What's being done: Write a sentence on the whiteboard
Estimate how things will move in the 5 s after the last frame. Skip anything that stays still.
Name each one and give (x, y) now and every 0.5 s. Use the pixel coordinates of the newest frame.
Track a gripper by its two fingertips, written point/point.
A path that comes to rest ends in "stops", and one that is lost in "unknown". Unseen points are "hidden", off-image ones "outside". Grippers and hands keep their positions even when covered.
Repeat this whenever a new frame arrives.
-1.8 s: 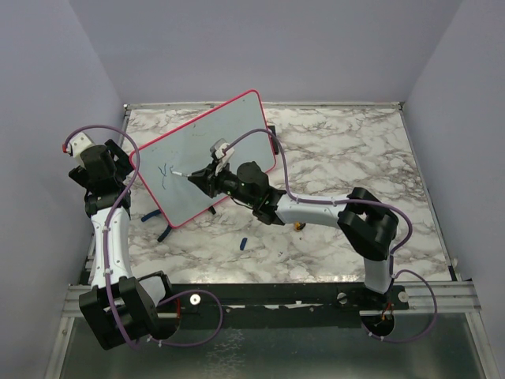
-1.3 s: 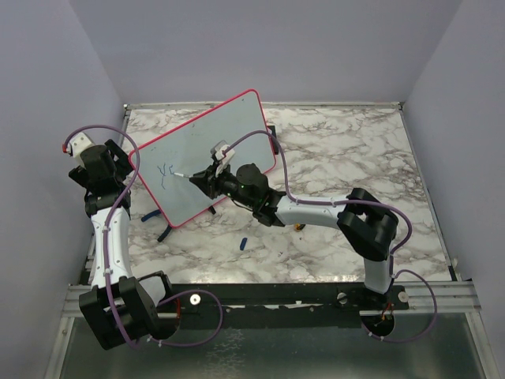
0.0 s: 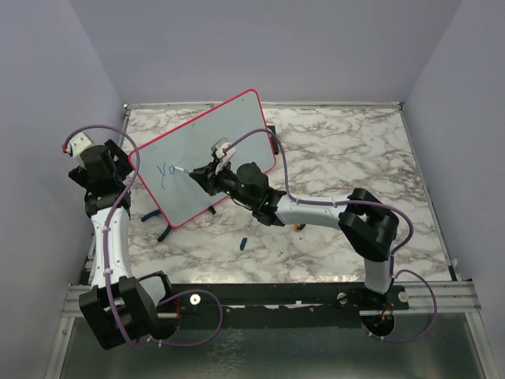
white marker pen: (187, 171) (191, 169) (194, 167) (194, 166) (192, 167) (193, 172) (194, 175) (195, 174) (195, 171) (196, 172) (198, 174)
robot's right gripper: (192, 171)/(193, 170) (192, 171)/(193, 169) (199, 168)/(200, 167) (196, 166)/(198, 165) (195, 170)/(197, 168) (195, 171)/(197, 170) (198, 176)/(200, 174) (200, 174)/(201, 173) (199, 170)/(201, 169) (200, 172)/(202, 171) (202, 173)/(203, 172)

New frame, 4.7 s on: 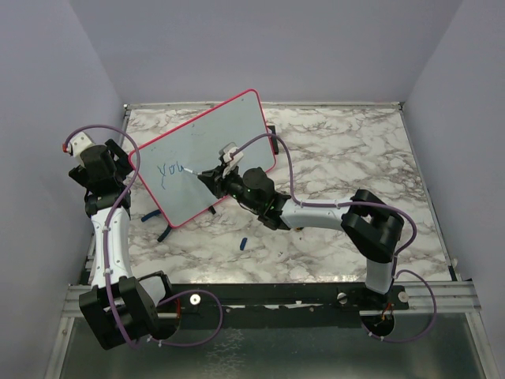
white marker pen: (196, 174) (200, 174) (207, 177) (209, 169) (204, 157) (200, 156) (200, 158) (200, 160) (200, 160) (199, 162) (207, 171)
robot's right gripper: (200, 174)/(202, 172) (203, 173)/(205, 171) (211, 178)/(212, 176) (213, 170)/(215, 169) (206, 159)/(208, 158) (203, 159)/(204, 157) (202, 160)/(204, 159) (204, 160)/(205, 159) (204, 161)/(206, 160) (202, 164)/(204, 162) (210, 172)/(211, 170)

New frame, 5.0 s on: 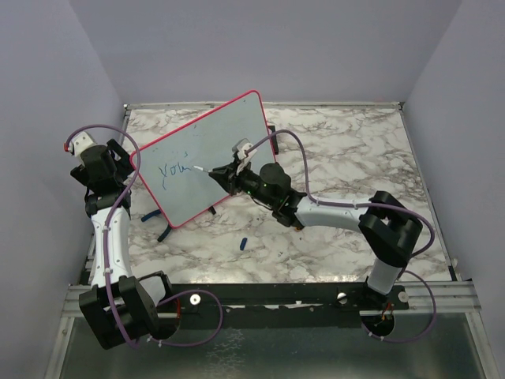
white marker pen: (207, 171) (208, 163) (207, 159) (207, 162) (209, 169) (209, 167) (208, 163) (211, 159) (218, 160) stops
robot's right gripper: (210, 172)/(212, 170) (214, 165)/(215, 163) (210, 160)/(212, 159) (210, 161)/(211, 159) (213, 169)/(215, 168) (212, 167)/(214, 166) (212, 161)/(214, 160) (216, 159)/(218, 158) (222, 163)/(224, 161) stops

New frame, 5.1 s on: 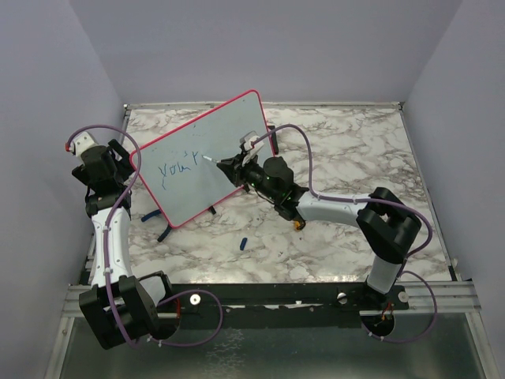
white marker pen: (215, 162) (216, 160) (216, 157) (214, 156) (212, 161) (216, 166) (221, 165) (229, 163) (233, 158) (234, 153) (234, 149)
robot's right gripper: (218, 163)/(220, 161) (221, 160)/(222, 159) (220, 157)/(222, 156) (217, 156)/(219, 154) (216, 160)/(218, 159) (219, 166)/(221, 165) (224, 164)/(226, 163) (233, 165)/(234, 164) (246, 153)/(247, 152) (238, 152)/(240, 151) (237, 150)/(239, 149)

